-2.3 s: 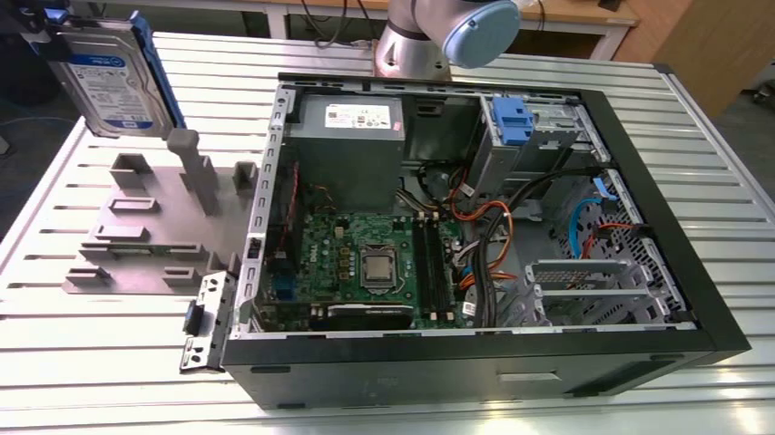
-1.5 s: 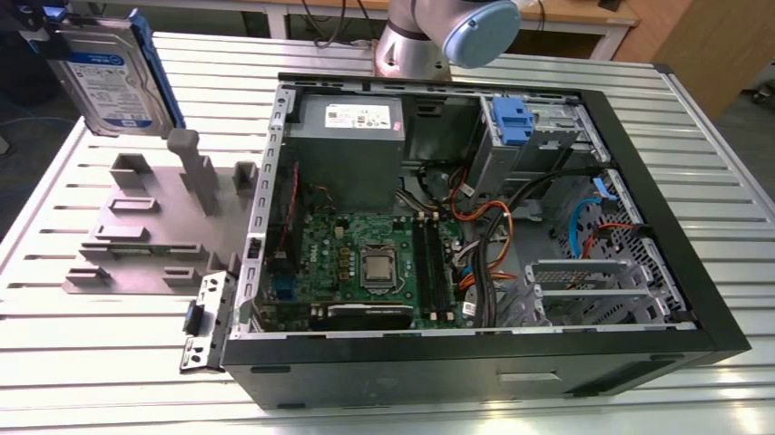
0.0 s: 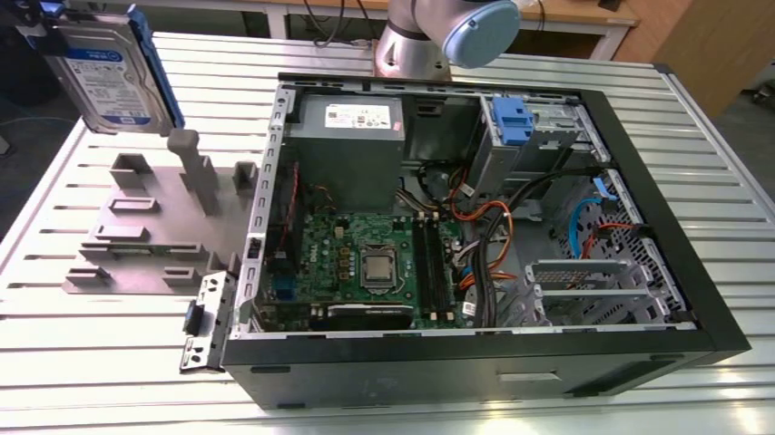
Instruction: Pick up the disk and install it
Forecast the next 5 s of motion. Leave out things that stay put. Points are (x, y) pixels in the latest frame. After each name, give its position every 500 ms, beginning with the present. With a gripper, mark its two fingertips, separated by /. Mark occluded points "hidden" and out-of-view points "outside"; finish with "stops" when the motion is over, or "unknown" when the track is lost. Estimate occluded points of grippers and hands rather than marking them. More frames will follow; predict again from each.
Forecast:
gripper: (72, 40)/(60, 54) (71, 39)/(59, 53) (71, 38)/(58, 52) (70, 37)/(58, 51) (69, 36)/(57, 50) (69, 34)/(56, 48) (68, 33)/(55, 47) (67, 31)/(54, 45) stops

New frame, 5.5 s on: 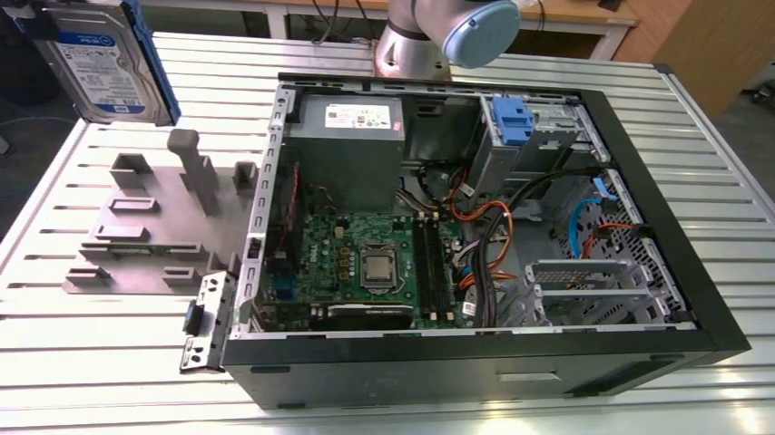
hard drive in blue caddy: (103, 62) (102, 59) (101, 57) (100, 55) (99, 53) (97, 50) (96, 47) (94, 44) (93, 40) stops
gripper: (63, 25)/(50, 39) (62, 23)/(49, 37) (61, 21)/(48, 35) (60, 19)/(47, 32) (57, 14)/(44, 28) (55, 10)/(42, 24) (53, 7)/(39, 20) (51, 3)/(37, 16) outside/(34, 12) outside/(32, 8) outside/(29, 4)

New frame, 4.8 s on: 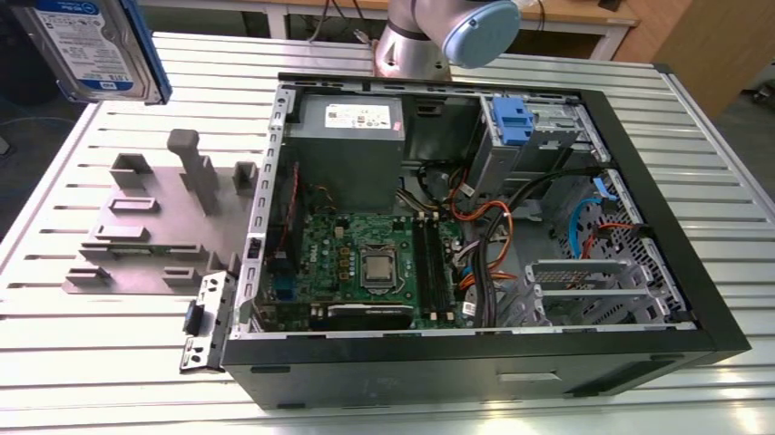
hard drive in blue caddy: (91, 36) (89, 33) (88, 31) (88, 31) (88, 31) (86, 33) (83, 37) (78, 42) (76, 45) (74, 40) (71, 35)
gripper: outside/(30, 6) outside/(28, 2) outside outside outside/(25, 0) outside/(24, 2) outside/(19, 6) outside/(13, 13) (26, 1)/(10, 16) outside/(6, 11) outside/(0, 3)

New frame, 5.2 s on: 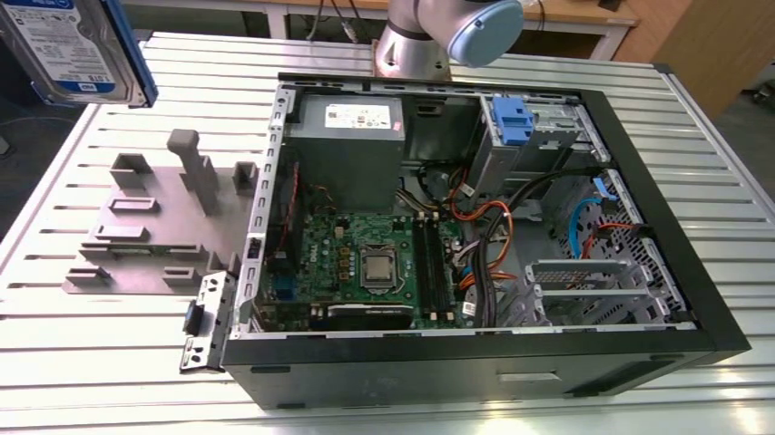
hard drive in blue caddy: (69, 33) (67, 28) (64, 25) (62, 22) (59, 22) (57, 23) (54, 25) (51, 27) (51, 29) (51, 32) (61, 33)

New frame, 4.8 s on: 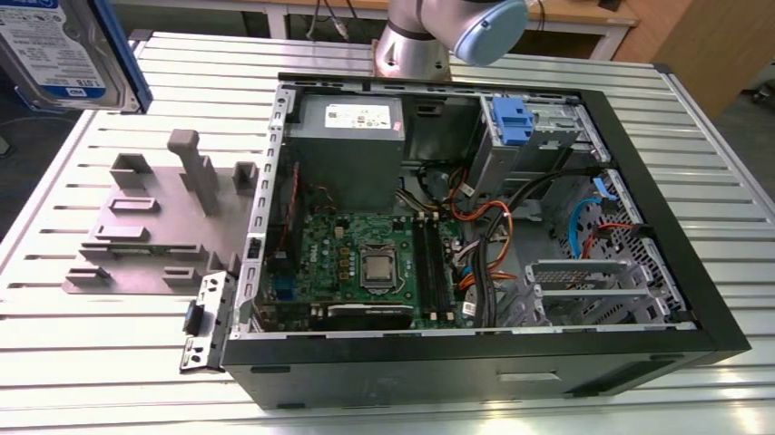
hard drive in blue caddy: (57, 33) (66, 33) (76, 33) (85, 34) (86, 36) (85, 40) (89, 42) (96, 44) (104, 45) (111, 46) (116, 47)
gripper: outside outside outside outside outside/(10, 2) outside/(7, 7) outside/(9, 9) outside/(15, 12) outside/(28, 14) outside/(37, 15) outside/(42, 16)

